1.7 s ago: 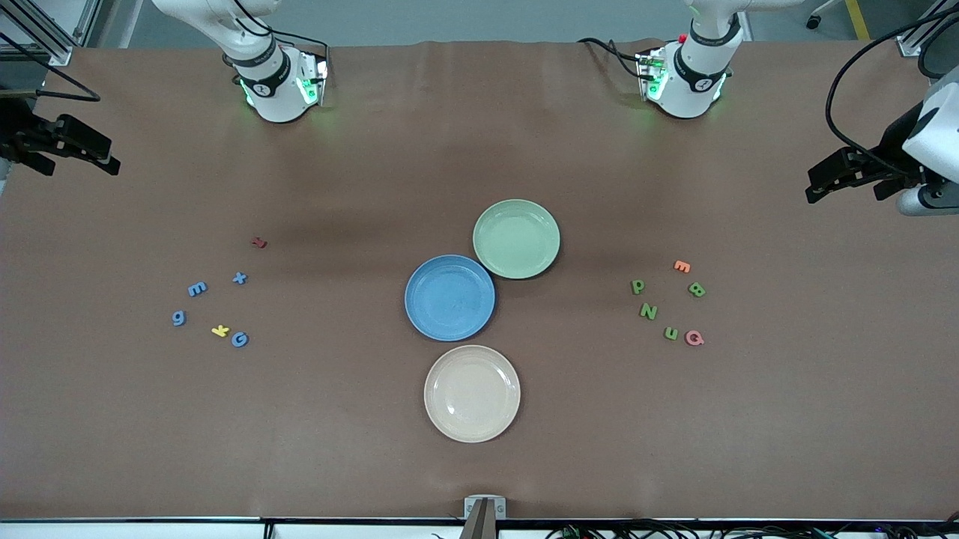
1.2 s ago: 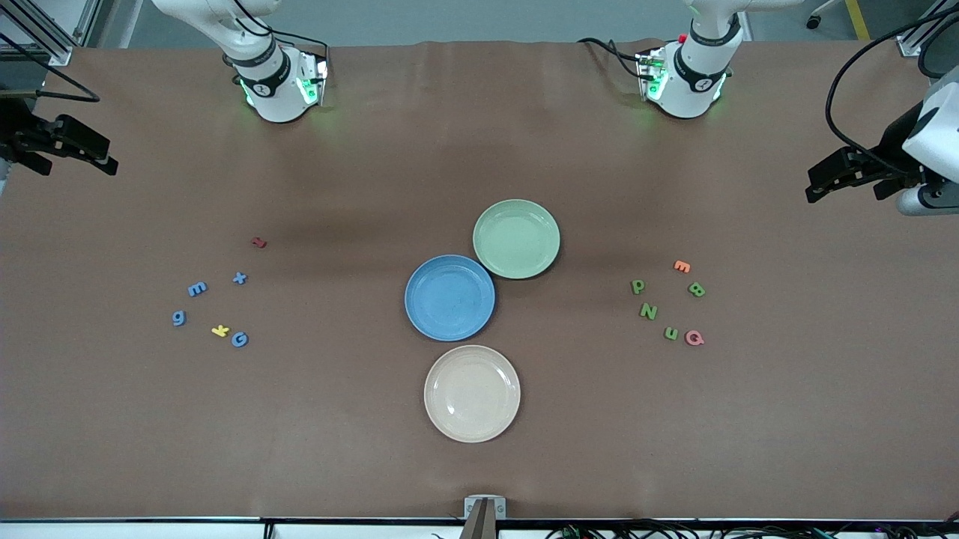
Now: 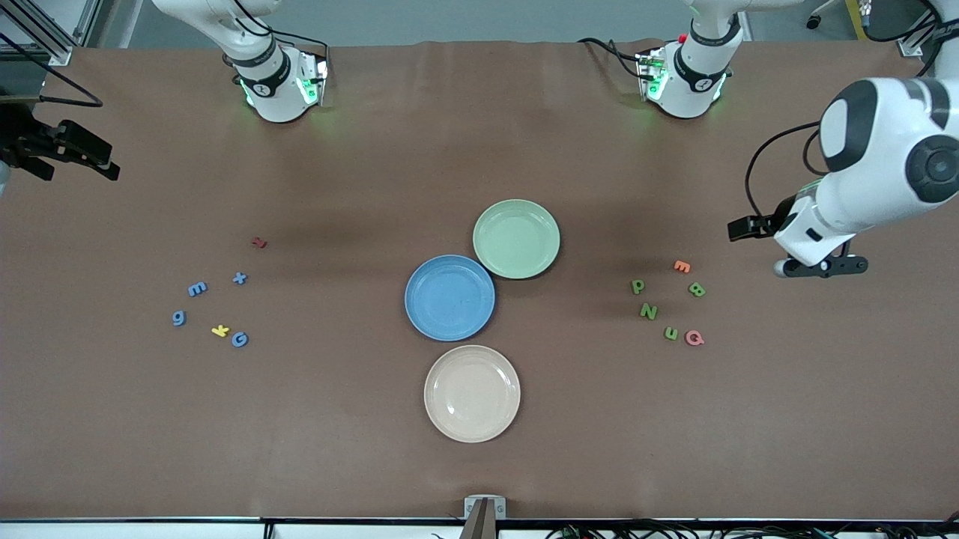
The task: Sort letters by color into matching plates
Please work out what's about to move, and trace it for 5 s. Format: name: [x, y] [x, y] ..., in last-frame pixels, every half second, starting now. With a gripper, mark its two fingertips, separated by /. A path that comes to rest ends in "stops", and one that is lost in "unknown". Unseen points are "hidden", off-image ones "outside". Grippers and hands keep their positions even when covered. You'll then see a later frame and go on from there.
robot's left gripper: [733, 237]/[780, 234] [711, 262]/[753, 259] [699, 274]/[738, 272] [691, 288]/[727, 285] [688, 294]/[721, 291] [689, 293]/[714, 291] [695, 292]/[709, 291] [695, 293]/[706, 292] [672, 265]/[684, 264] [592, 231]/[604, 229] [542, 216]/[553, 213]
robot's right gripper: [56, 176]/[116, 175] [52, 172]/[113, 172] [66, 181]/[125, 180] [85, 231]/[140, 232] [91, 252]/[141, 256] [140, 295]/[184, 298] [177, 321]/[218, 323] [197, 337]/[230, 339] [213, 342]/[242, 344] [221, 341]/[250, 343] [224, 341]/[252, 342]

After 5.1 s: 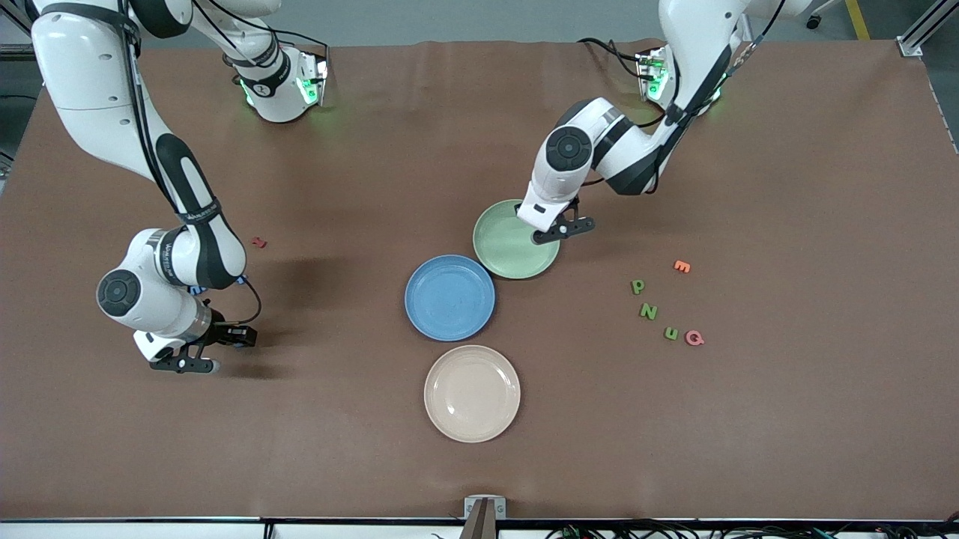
robot's left gripper: [535, 219]/[546, 217] [520, 223]/[531, 219] [516, 235]/[550, 224] [571, 259]/[607, 248] [626, 289]/[662, 277] [625, 291]/[659, 281] [625, 287]/[649, 279] [631, 286]/[642, 283] [624, 285]/[635, 282] [575, 259]/[586, 255] [536, 236]/[547, 233]
robot's right gripper: [225, 341]/[251, 342] [228, 340]/[250, 341] [230, 341]/[244, 342] [232, 338]/[246, 339] [267, 313]/[281, 317] [345, 296]/[358, 303] [405, 295]/[417, 303] [442, 297]/[453, 307] [456, 299]/[467, 309] [465, 298]/[475, 307] [463, 298]/[480, 312]

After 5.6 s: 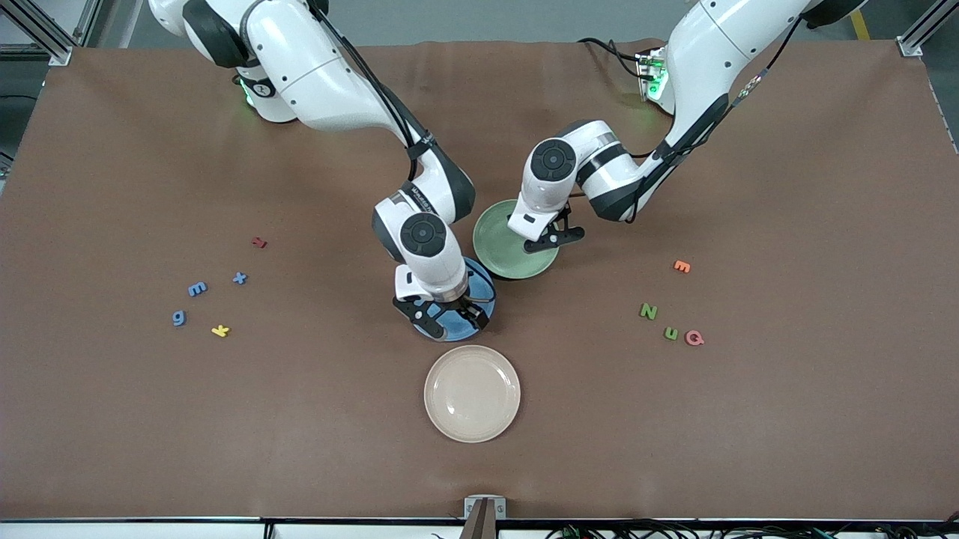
robot's left gripper: [529, 228]/[541, 225] [529, 240]/[561, 230] [574, 267]/[607, 260] [615, 289]/[650, 286] [636, 305]/[671, 312] [631, 314]/[663, 321] [634, 313]/[659, 319] [643, 313]/[657, 316] [646, 307]/[660, 310] [602, 282]/[616, 282] [539, 247]/[553, 245]
robot's right gripper: [446, 301]/[476, 324] [396, 302]/[433, 322] [304, 296]/[344, 309] [195, 307]/[235, 311] [158, 313]/[197, 313] [157, 320]/[194, 318] [163, 323]/[185, 321] [168, 323]/[179, 323] [201, 313]/[212, 313] [297, 292]/[308, 296] [389, 287]/[398, 293]

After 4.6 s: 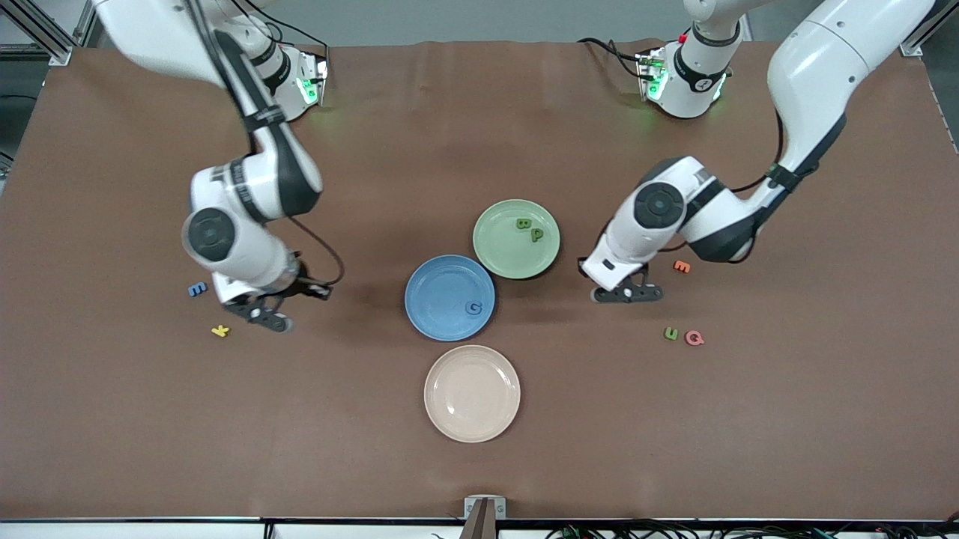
robot's left gripper: [593, 277]/[608, 277] [531, 242]/[545, 241] [502, 235]/[516, 232] [491, 237]/[504, 234] [485, 242]/[515, 237] [509, 263]/[548, 260] [563, 293]/[603, 290] [618, 318]/[659, 314] [638, 329]/[678, 325] [643, 334]/[682, 330] [646, 335]/[684, 331]
robot's right gripper: [314, 290]/[324, 294] [398, 288]/[407, 294] [438, 295]/[446, 302] [439, 295]/[455, 309] [431, 291]/[460, 315] [390, 291]/[422, 314] [296, 286]/[333, 301] [208, 276]/[246, 283] [200, 274]/[232, 278] [218, 276]/[245, 279] [232, 277]/[257, 280]

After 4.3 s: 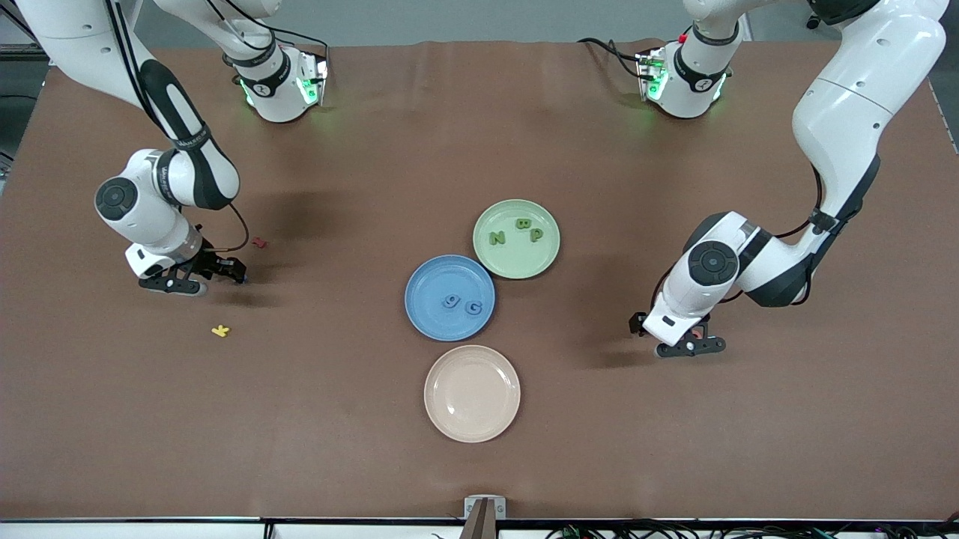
blue letter x: [240, 279] [240, 279] [240, 279] [240, 279] hidden hidden hidden hidden hidden [469, 281] [469, 281]
robot's left gripper: [642, 333]/[682, 328] [643, 334]/[681, 330] [647, 337]/[682, 334] [647, 339]/[676, 336] [652, 341]/[672, 339] [656, 342]/[669, 341] [657, 342]/[668, 341] [626, 315]/[637, 313] [562, 281]/[573, 278] [522, 256]/[533, 254] [509, 245]/[520, 243]
robot's right gripper: [210, 276]/[239, 279] [231, 277]/[257, 280] [233, 278]/[254, 280] [240, 281]/[250, 282] [330, 276]/[340, 280] [412, 279]/[421, 286] [455, 279]/[464, 286] [466, 276]/[474, 283] [462, 274]/[479, 288] [454, 269]/[482, 293] [411, 283]/[443, 302]

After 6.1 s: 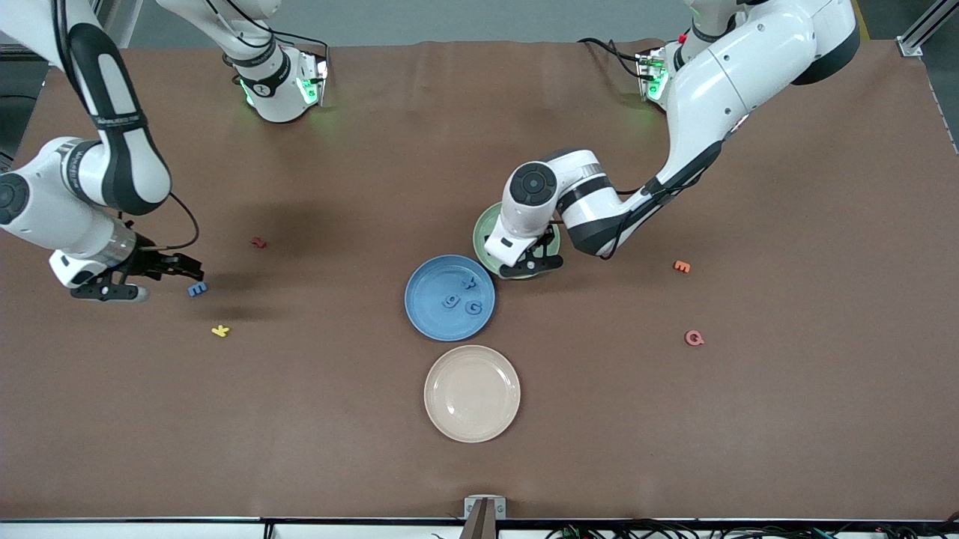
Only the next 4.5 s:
robot's left gripper: [501, 253]/[530, 248] [510, 271]/[548, 262] [525, 282]/[563, 272] [537, 285]/[576, 279] [567, 287]/[608, 285] [624, 279]/[664, 282] [710, 266]/[754, 269] [806, 244]/[857, 241] [846, 233]/[906, 231] [847, 246]/[910, 246]
robot's right gripper: [162, 276]/[201, 277] [161, 297]/[200, 288] [168, 300]/[206, 287] [179, 295]/[213, 282] [187, 294]/[206, 287] [192, 295]/[207, 289] [261, 287]/[278, 286] [371, 272]/[387, 278] [434, 272]/[448, 281] [439, 270]/[452, 279]

